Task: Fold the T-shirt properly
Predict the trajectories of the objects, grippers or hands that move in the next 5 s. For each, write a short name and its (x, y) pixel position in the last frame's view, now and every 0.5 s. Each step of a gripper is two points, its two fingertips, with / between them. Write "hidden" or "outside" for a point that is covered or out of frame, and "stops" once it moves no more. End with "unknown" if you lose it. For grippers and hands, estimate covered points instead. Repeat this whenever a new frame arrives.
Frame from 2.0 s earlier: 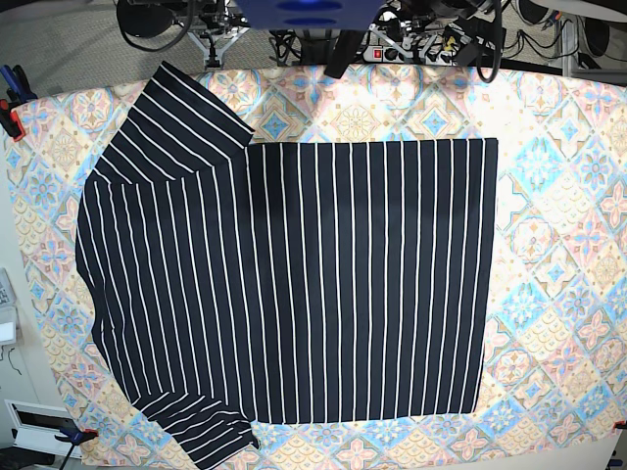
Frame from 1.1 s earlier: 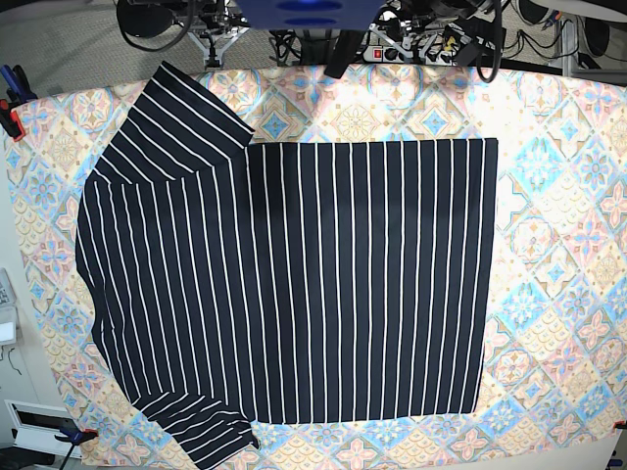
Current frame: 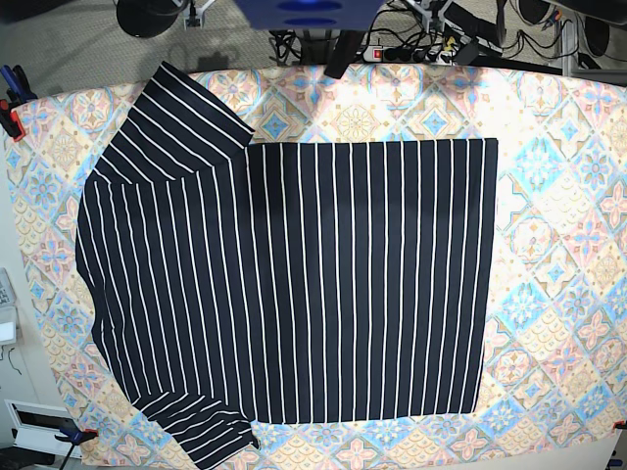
robot's left gripper: outside outside outside (446, 33)/(445, 33) (444, 99)/(443, 99) (455, 125)/(447, 130) (475, 122)/(468, 137) (474, 136)/(468, 152) (460, 152)/(459, 153) (452, 152)/(452, 153) (452, 151)/(452, 152)
robot's right gripper: outside outside outside (165, 1)/(165, 1) (127, 37)/(127, 37) (123, 64)/(122, 64) (122, 67)/(122, 67) (123, 67)/(122, 67) (99, 81)/(99, 81) (136, 99)/(113, 93) (142, 111)/(117, 101)

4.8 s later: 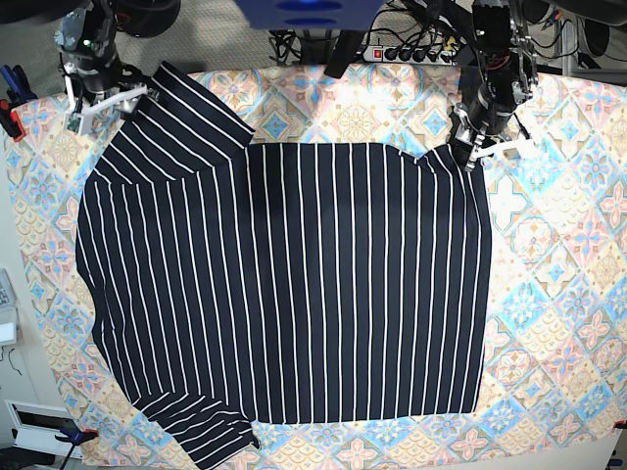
navy striped T-shirt: (279, 274) (279, 274) (279, 274) (279, 274) (279, 274) (279, 274) (279, 274) (278, 270) (273, 253) (274, 226) (275, 224)
robot's left gripper: (452, 151)/(452, 152) (452, 151)/(452, 152) (452, 151)/(452, 152) (452, 151)/(452, 152) (452, 151)/(452, 152) (452, 151)/(452, 152) (452, 150)/(452, 151) (452, 150)/(452, 151) (454, 121)/(454, 122) (461, 71)/(460, 72) (471, 92)/(471, 93)
robot's right gripper: (139, 110)/(113, 101) (147, 96)/(124, 86) (151, 107)/(128, 96) (154, 108)/(132, 97) (158, 107)/(135, 96) (157, 110)/(135, 99) (168, 108)/(155, 102) (174, 106)/(173, 105) (145, 79)/(144, 78) (135, 42)/(134, 41) (110, 69)/(109, 68)

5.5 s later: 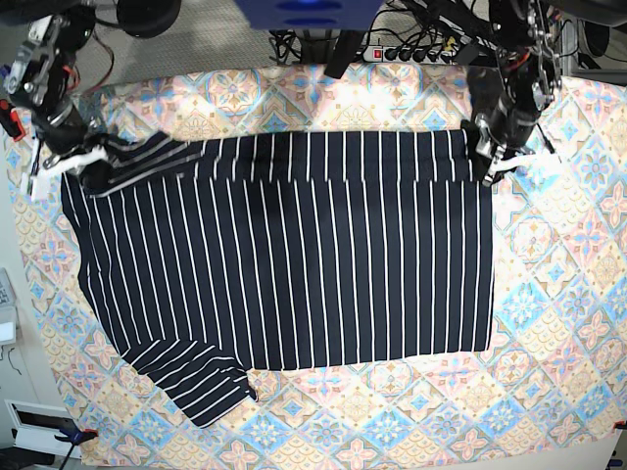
navy striped T-shirt: (275, 258) (277, 265) (279, 267) (279, 267) (279, 267) (279, 267) (279, 267) (279, 267) (279, 267) (275, 239) (280, 207)
robot's left gripper: (476, 178)/(476, 179) (477, 222)/(476, 223) (477, 224)/(477, 225) (480, 206)/(473, 221) (473, 149)/(468, 164) (466, 145)/(462, 160) (463, 174)/(462, 176) (462, 173)/(462, 175) (462, 173)/(462, 174) (463, 146)/(463, 148) (478, 98)/(478, 100)
robot's right gripper: (108, 172)/(107, 171) (115, 213)/(115, 213) (132, 243)/(129, 239) (119, 229)/(109, 221) (100, 166)/(90, 158) (102, 165)/(92, 156) (103, 165)/(93, 157) (123, 167)/(114, 148) (121, 199)/(117, 178) (109, 148)/(109, 147) (119, 107)/(118, 106)

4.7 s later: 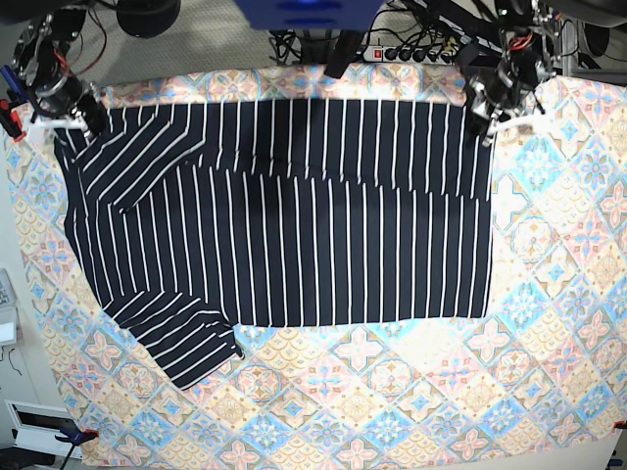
navy striped T-shirt: (272, 220) (285, 198) (288, 194) stops
robot's left gripper: (469, 125)/(468, 127) (483, 101)/(483, 102) (487, 77)/(484, 85) (529, 77)/(527, 86) (527, 165)/(526, 173) (533, 238)/(530, 246) (532, 246)/(524, 269) (515, 245)/(502, 266) (487, 252)/(474, 267) (476, 249)/(475, 250) (475, 243)/(474, 244)
robot's right gripper: (109, 121)/(109, 120) (122, 106)/(118, 100) (92, 105)/(86, 94) (69, 97)/(64, 85) (83, 159)/(73, 149) (136, 222)/(120, 218) (140, 234)/(125, 230) (142, 233)/(127, 229) (142, 234)/(126, 230) (134, 250)/(118, 246) (141, 286)/(110, 287)

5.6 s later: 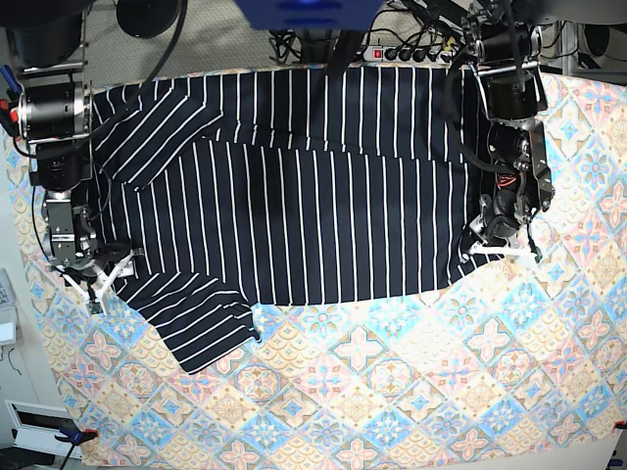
robot's left gripper: (478, 233)/(477, 234) (476, 230)/(475, 231) (476, 230)/(475, 231) (477, 224)/(476, 224) stops
robot's right gripper: (125, 261)/(97, 265) (130, 255)/(102, 259) (134, 250)/(131, 250) (122, 255)/(121, 255) (135, 268)/(108, 276) (136, 258)/(109, 267) (134, 266)/(106, 275) (139, 254)/(112, 262) (149, 248)/(135, 254) (141, 253)/(141, 253) (132, 272)/(125, 276)

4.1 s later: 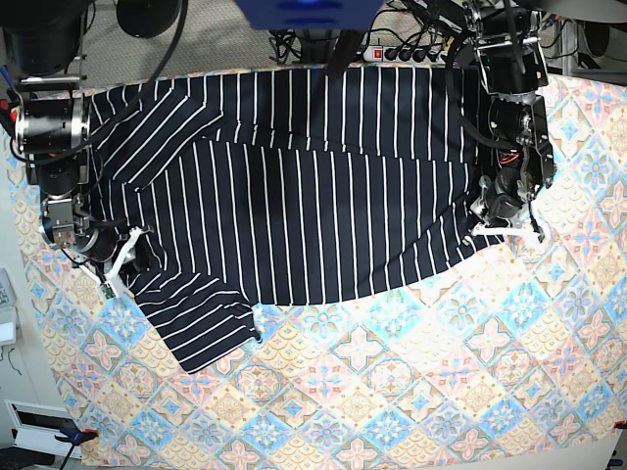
robot's right gripper: (145, 249)/(138, 252) (139, 255)/(139, 255) (137, 270)/(125, 277) (154, 263)/(140, 270) (175, 263)/(161, 270) (172, 264)/(157, 269) (164, 266)/(147, 272) (183, 248)/(147, 264) (183, 248)/(167, 256) (172, 253)/(171, 253) (149, 257)/(147, 258)

